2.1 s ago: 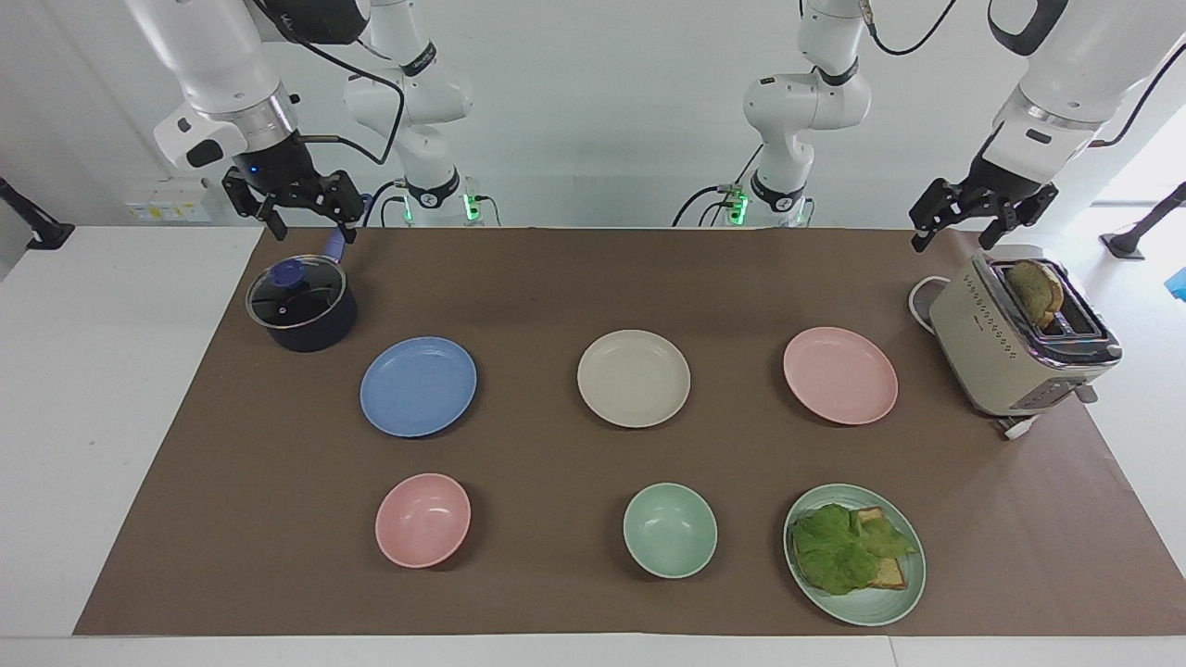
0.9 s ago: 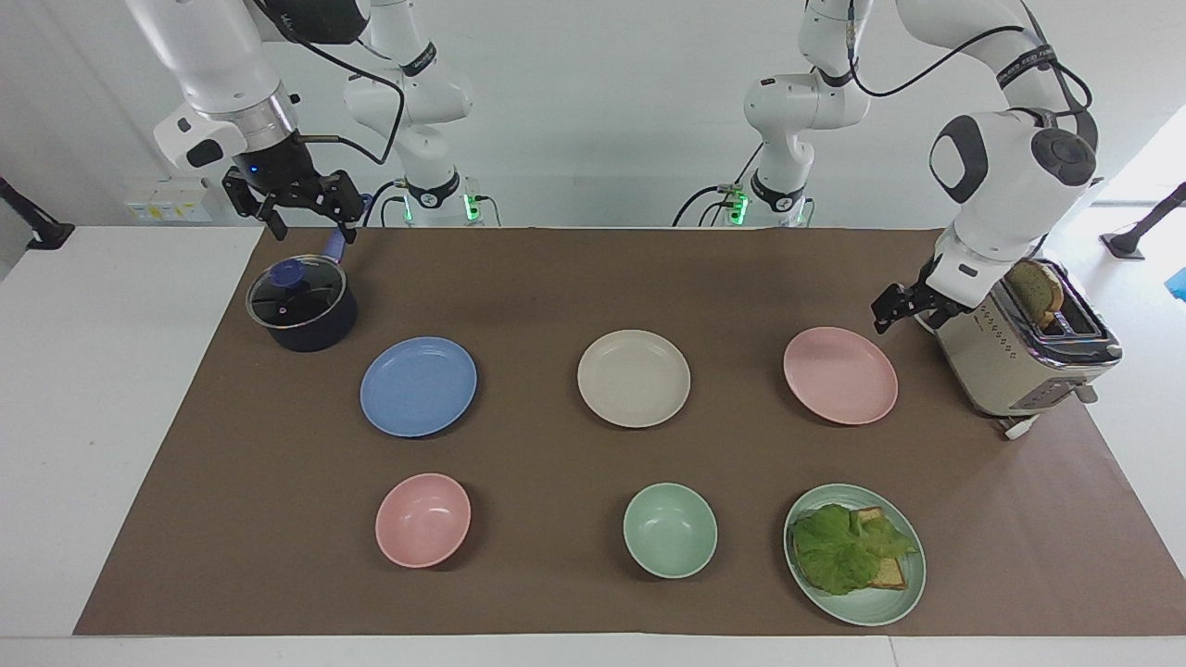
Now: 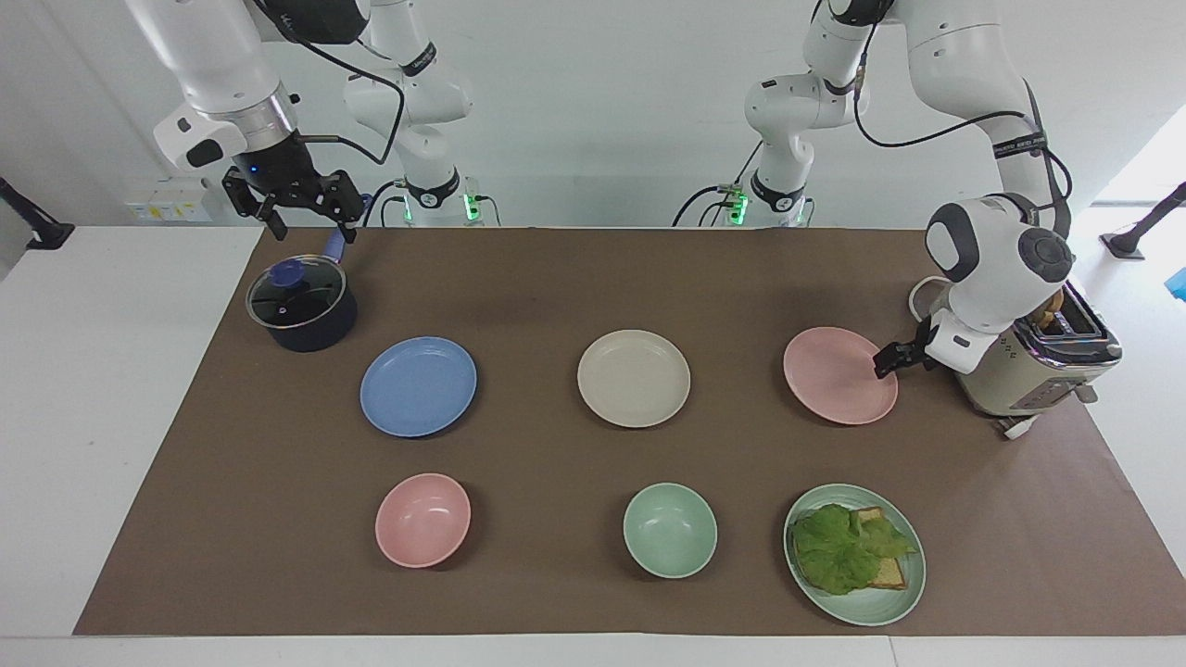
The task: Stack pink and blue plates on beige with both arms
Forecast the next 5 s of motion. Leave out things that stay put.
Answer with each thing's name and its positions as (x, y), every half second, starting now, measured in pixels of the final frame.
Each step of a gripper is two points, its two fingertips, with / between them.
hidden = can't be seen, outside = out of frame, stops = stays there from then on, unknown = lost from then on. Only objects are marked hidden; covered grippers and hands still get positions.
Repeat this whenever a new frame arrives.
pink plate: (839, 374) (839, 374) (834, 369) (817, 361) (748, 356) (670, 356) (645, 364) (635, 365) (635, 373) stops
robot's left gripper: (883, 375)/(928, 366) (874, 371)/(903, 366) (885, 364)/(888, 364) (875, 345)/(877, 345) (797, 341)/(799, 340) (722, 339)/(725, 339) (694, 347)/(697, 347) (683, 347)/(686, 347) (680, 349)/(692, 346) (669, 350)/(711, 342) (753, 340)/(799, 334)
robot's right gripper: (285, 234)/(349, 237) (285, 234)/(349, 237) (285, 234)/(349, 237) (285, 234)/(349, 237) (285, 234)/(349, 237) (283, 235)/(347, 238) (274, 235)/(338, 239) (274, 235)/(338, 239) (274, 235)/(338, 239) (275, 236)/(339, 240) (288, 270)/(349, 274)

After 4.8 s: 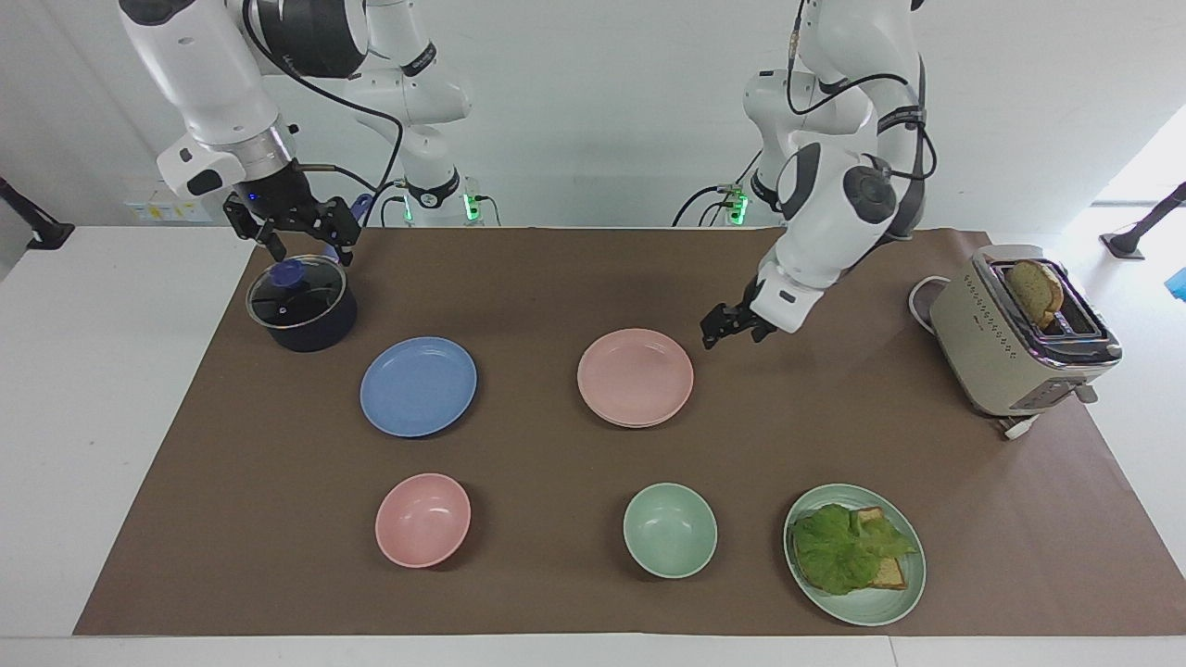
blue plate: (419, 385) (419, 385) (419, 385) (419, 385) (419, 387) (416, 385) (416, 358) (463, 358) (540, 352) (616, 358) (632, 358)
robot's left gripper: (708, 346)/(753, 339) (854, 307)/(906, 302) (909, 267)/(968, 263) (904, 238)/(967, 236) (914, 238)/(977, 235) stops
robot's right gripper: (283, 255)/(345, 259) (292, 313)/(351, 317) (316, 378)/(369, 378) (340, 393)/(388, 394) (358, 397)/(377, 397) (360, 389)/(363, 389) (346, 348)/(348, 348) (384, 351)/(387, 351) (480, 351)/(483, 351) (557, 359)/(560, 359) (575, 360)/(578, 360)

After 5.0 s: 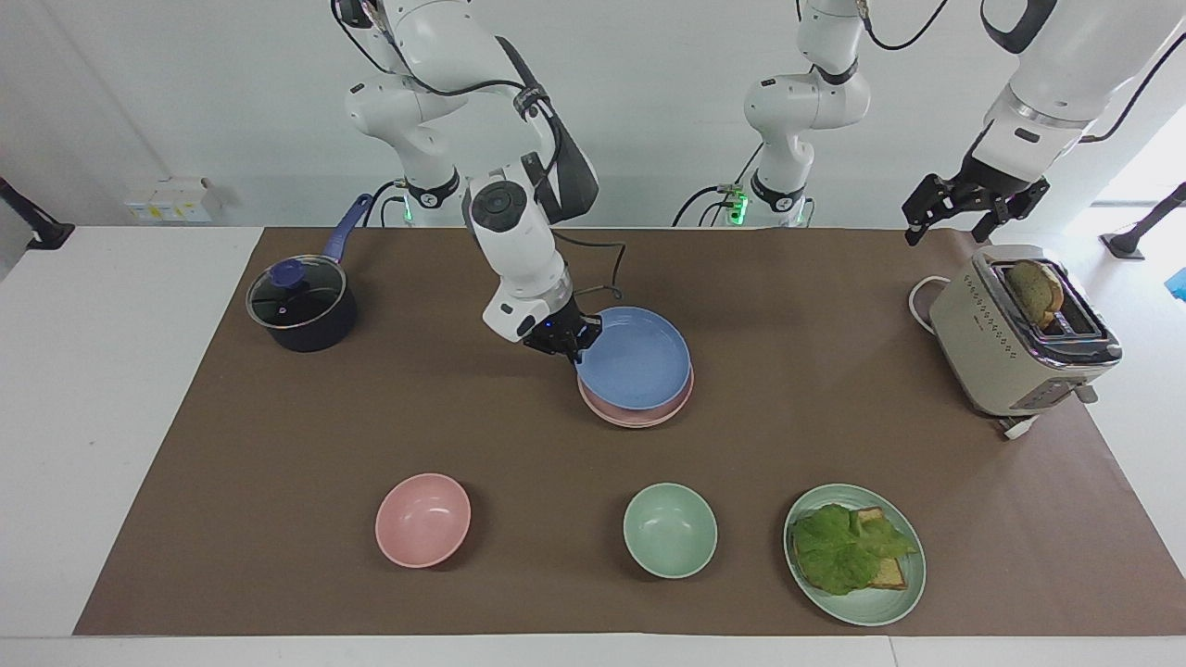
robot's right gripper: (575, 360)/(578, 360) (577, 365)/(580, 365) (576, 367)/(578, 366) (570, 370)/(583, 368) (551, 372)/(601, 362) (491, 377)/(545, 371) (407, 356)/(463, 356) (319, 302)/(377, 309) (281, 261)/(341, 267) (235, 237)/(298, 243) (259, 232)/(323, 238)

